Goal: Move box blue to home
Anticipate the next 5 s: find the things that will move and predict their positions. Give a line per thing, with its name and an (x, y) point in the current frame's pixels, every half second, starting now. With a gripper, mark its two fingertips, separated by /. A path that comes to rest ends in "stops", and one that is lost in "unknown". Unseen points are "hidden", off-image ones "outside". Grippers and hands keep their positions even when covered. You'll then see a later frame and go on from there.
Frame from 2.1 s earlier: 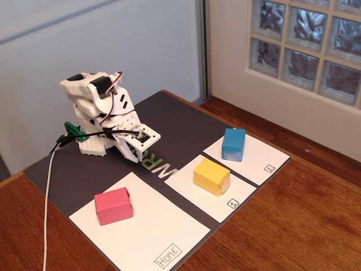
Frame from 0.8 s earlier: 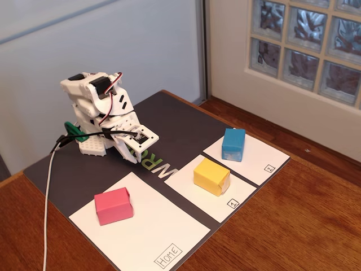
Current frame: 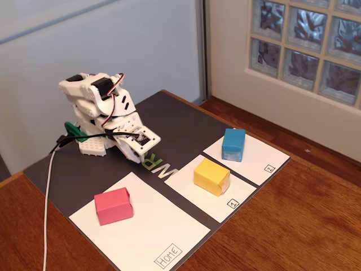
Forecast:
gripper: (137, 162)/(136, 162) (162, 141)/(161, 142) (199, 128)/(198, 129) (213, 108)/(212, 108) (230, 113)/(228, 114) (241, 110)/(239, 112) (234, 121)/(216, 131) (246, 131)/(221, 145) (245, 135)/(221, 149) (239, 144)/(218, 155) (239, 146)/(219, 156)

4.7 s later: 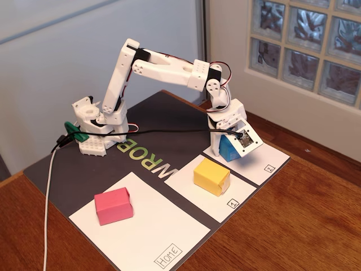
blue box: (231, 145) (232, 145) (230, 145) (232, 136) (226, 128) (210, 123) (179, 146) (159, 165) (151, 196) (157, 219) (159, 226)
gripper: (239, 146)/(219, 156) (239, 146)/(223, 154) (237, 147)/(222, 154) (244, 136)/(229, 144) (240, 126)/(225, 136) (221, 126)/(209, 138) (191, 147)/(175, 158) (168, 169)/(150, 178) (161, 199)/(141, 205) (168, 221)/(148, 227) (169, 231)/(149, 237)

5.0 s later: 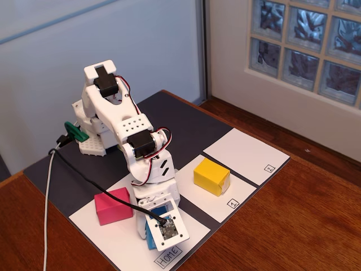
blue box: (159, 226) (155, 228) (151, 229) stops
gripper: (169, 231)/(149, 237) (166, 232)/(142, 241) (163, 230)/(127, 244) (163, 219)/(126, 232) (162, 203)/(143, 210) (164, 176)/(164, 176) (169, 154)/(169, 154) (160, 146)/(160, 146) (151, 150)/(151, 150) (147, 155)/(147, 155) (140, 158)/(140, 158)

